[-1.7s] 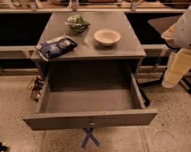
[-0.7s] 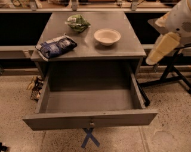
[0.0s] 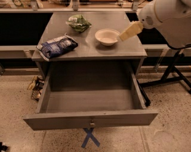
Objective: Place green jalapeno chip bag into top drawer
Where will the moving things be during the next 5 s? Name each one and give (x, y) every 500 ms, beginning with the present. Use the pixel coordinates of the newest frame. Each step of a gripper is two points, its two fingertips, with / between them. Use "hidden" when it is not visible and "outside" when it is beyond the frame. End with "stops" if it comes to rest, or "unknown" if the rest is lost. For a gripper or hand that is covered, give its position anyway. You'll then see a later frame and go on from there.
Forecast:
green jalapeno chip bag: (78, 23) (78, 23) (78, 23) (78, 23) (78, 23) (78, 23) (78, 23) (78, 23) (78, 22) (79, 21) (83, 19)
robot gripper with yellow fingers: (119, 39)/(137, 12) (107, 31)/(126, 7) (97, 28)/(117, 7) (87, 26)/(108, 10) (75, 24)/(95, 11) (75, 27)/(93, 14) (75, 31)/(91, 18) (73, 28)/(87, 18) (77, 24)/(84, 19) (80, 22)/(83, 20) (84, 17)/(86, 15)

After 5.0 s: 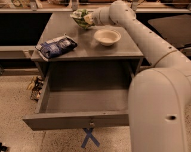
green jalapeno chip bag: (83, 19) (84, 15) (85, 20) (83, 34) (82, 42) (82, 50) (84, 70) (87, 86) (90, 92) (89, 88) (91, 92)
robot gripper with yellow fingers: (84, 17)/(86, 15) (85, 12)/(88, 10) (86, 17)/(89, 14) (86, 30)/(89, 26) (86, 39)/(88, 34) (85, 47)/(88, 43) (87, 68)/(89, 63) (90, 84)/(91, 80) (92, 90)/(94, 86) (89, 94)/(94, 79) (88, 92)/(100, 71)

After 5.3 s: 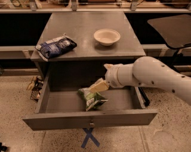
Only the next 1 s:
robot gripper with yellow fingers: (89, 90)/(104, 65) (98, 76)/(107, 63) (108, 63)/(109, 60)

